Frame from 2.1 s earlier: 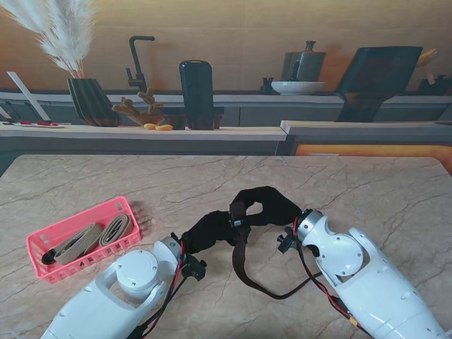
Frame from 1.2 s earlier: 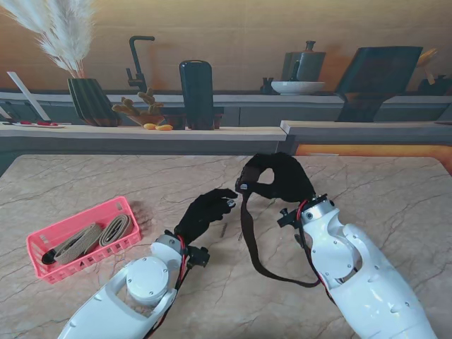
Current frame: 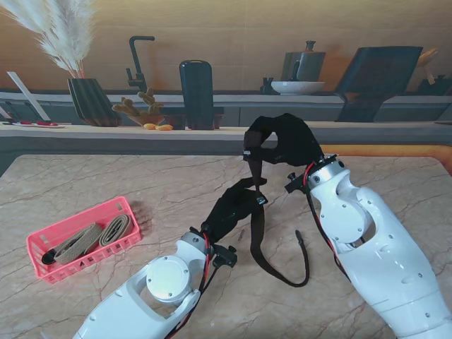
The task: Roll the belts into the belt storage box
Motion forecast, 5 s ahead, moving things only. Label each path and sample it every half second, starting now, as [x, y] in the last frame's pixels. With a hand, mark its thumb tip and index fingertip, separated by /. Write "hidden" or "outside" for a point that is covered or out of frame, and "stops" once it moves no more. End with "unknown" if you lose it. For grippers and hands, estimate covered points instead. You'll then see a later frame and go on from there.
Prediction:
dark brown belt: [264, 206] [269, 209] [272, 213] [271, 220] [266, 222] [258, 221] [249, 217] [245, 220] [242, 224] [239, 229] [235, 231]
left hand: [264, 200]/[266, 181] [267, 194]/[271, 177] [268, 193]/[273, 177] [267, 198]/[272, 183] [257, 209]/[262, 198] [250, 211]/[252, 201] [243, 212]/[242, 198] [238, 214]/[241, 197] [236, 216]/[241, 196] [234, 218]/[241, 196] [236, 219]/[240, 187]
right hand: [246, 153]/[246, 141] [248, 145]/[250, 131] [250, 142]/[253, 129] [252, 148]/[255, 136] [250, 168]/[253, 157] [249, 178]/[252, 167] [249, 183]/[252, 173] [251, 184]/[255, 176] [251, 185]/[256, 180] [251, 187]/[257, 184] [246, 187]/[249, 191]

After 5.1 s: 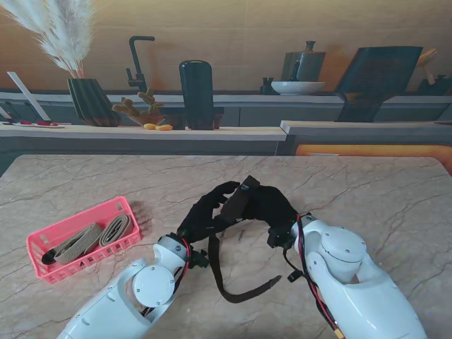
dark brown belt: [234, 231] [232, 230] [230, 230] [229, 230] [228, 234] [225, 237] [223, 233] [220, 234] [217, 235] [214, 233] [212, 229]
left hand: [237, 219]/[239, 184] [231, 218]/[235, 186] [228, 217]/[230, 192] [227, 216]/[226, 201] [230, 216]/[228, 203] [236, 218]/[233, 197] [240, 219]/[236, 180] [242, 214]/[236, 180] [244, 209]/[236, 179] [243, 204]/[236, 181] [241, 199]/[237, 183]
right hand: [244, 186]/[246, 193] [247, 183]/[248, 192] [252, 181]/[251, 190] [257, 178]/[255, 188] [257, 179]/[254, 188] [253, 181]/[251, 191] [247, 184]/[245, 196] [242, 188]/[238, 202] [236, 192]/[232, 208] [238, 196]/[234, 213] [244, 201]/[240, 217]

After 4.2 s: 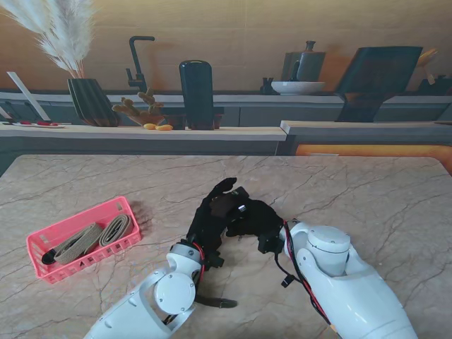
dark brown belt: [215, 236] [213, 232] [211, 228] [211, 226] [212, 225] [214, 225] [212, 226] [213, 226] [219, 224] [220, 230] [220, 233]
left hand: [244, 208]/[236, 179] [242, 202]/[237, 181] [240, 197]/[238, 184] [241, 199]/[239, 190] [243, 207]/[242, 196] [243, 213]/[243, 198] [241, 216]/[240, 199] [242, 216]/[240, 198] [250, 214]/[245, 194] [250, 218]/[245, 197] [248, 224]/[244, 202]
right hand: [234, 194]/[230, 210] [240, 198]/[236, 215] [246, 203]/[242, 219] [252, 203]/[251, 214] [245, 209]/[247, 205] [236, 213]/[241, 203] [229, 213]/[237, 202] [229, 210]/[238, 198] [240, 202]/[248, 193] [238, 204]/[246, 194] [236, 209]/[243, 198]

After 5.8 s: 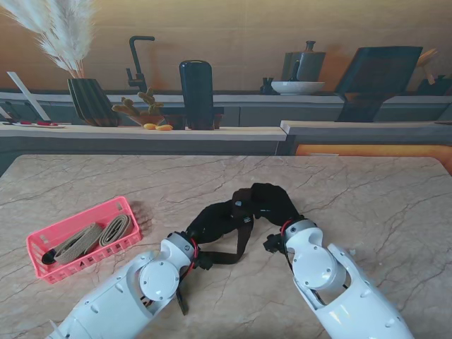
dark brown belt: [226, 234] [227, 236] [227, 237] [231, 230] [237, 215] [237, 203] [230, 202] [224, 206] [222, 207] [220, 209] [215, 211]
left hand: [249, 220]/[244, 203] [251, 228]/[245, 207] [252, 233]/[244, 206] [251, 230]/[245, 197] [246, 228]/[243, 197] [246, 223]/[243, 197] [255, 216]/[246, 186] [257, 214]/[244, 175] [254, 212]/[241, 171] [252, 209]/[240, 169] [251, 206]/[241, 175]
right hand: [237, 203]/[244, 194] [239, 211]/[245, 199] [242, 213]/[248, 200] [247, 202]/[254, 192] [257, 182]/[261, 183] [266, 166]/[266, 175] [262, 168]/[261, 179] [253, 176]/[251, 188] [251, 181]/[245, 194] [249, 184]/[242, 200] [244, 191]/[238, 211]

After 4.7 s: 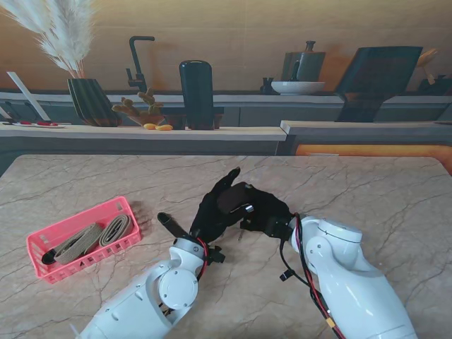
dark brown belt: [218, 210] [214, 213] [211, 214] [209, 213] [209, 213] [211, 214] [214, 216] [218, 218] [222, 219] [222, 218] [222, 215]
left hand: [252, 208]/[239, 169] [251, 205]/[242, 180] [249, 203]/[244, 186] [246, 201]/[243, 186] [246, 202]/[245, 192] [246, 207]/[246, 195] [248, 213]/[247, 199] [251, 220]/[248, 204] [255, 226]/[248, 209] [251, 226]/[247, 207] [246, 225]/[246, 204]
right hand: [247, 186]/[241, 203] [242, 194]/[236, 216] [240, 201]/[237, 223] [243, 207]/[246, 220] [248, 208]/[249, 207] [247, 214]/[243, 197] [245, 217]/[240, 196] [243, 216]/[239, 199] [242, 216]/[238, 202] [239, 216]/[239, 203] [236, 216]/[241, 205]

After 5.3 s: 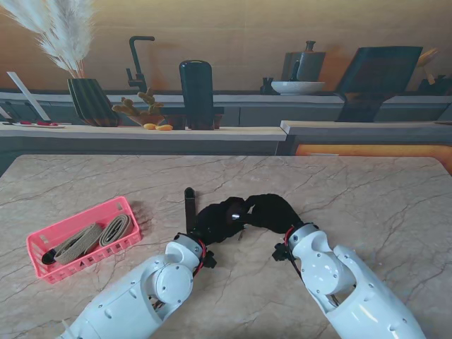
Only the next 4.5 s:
dark brown belt: [222, 214] [224, 215] [231, 212] [243, 203] [245, 199] [237, 201] [231, 205] [226, 210] [227, 206] [230, 204]
left hand: [243, 225]/[245, 203] [245, 226]/[245, 203] [249, 227]/[247, 201] [250, 226]/[248, 195] [249, 221]/[246, 188] [251, 219]/[242, 180] [250, 217]/[241, 182] [247, 216]/[242, 191] [246, 211]/[242, 192] [248, 211]/[244, 197]
right hand: [234, 216]/[242, 206] [227, 218]/[237, 205] [237, 209]/[246, 201] [253, 193]/[259, 194] [254, 186]/[256, 194] [247, 188]/[245, 199] [241, 193]/[238, 207] [236, 201]/[233, 219] [240, 213]/[243, 227] [248, 220]/[252, 218]

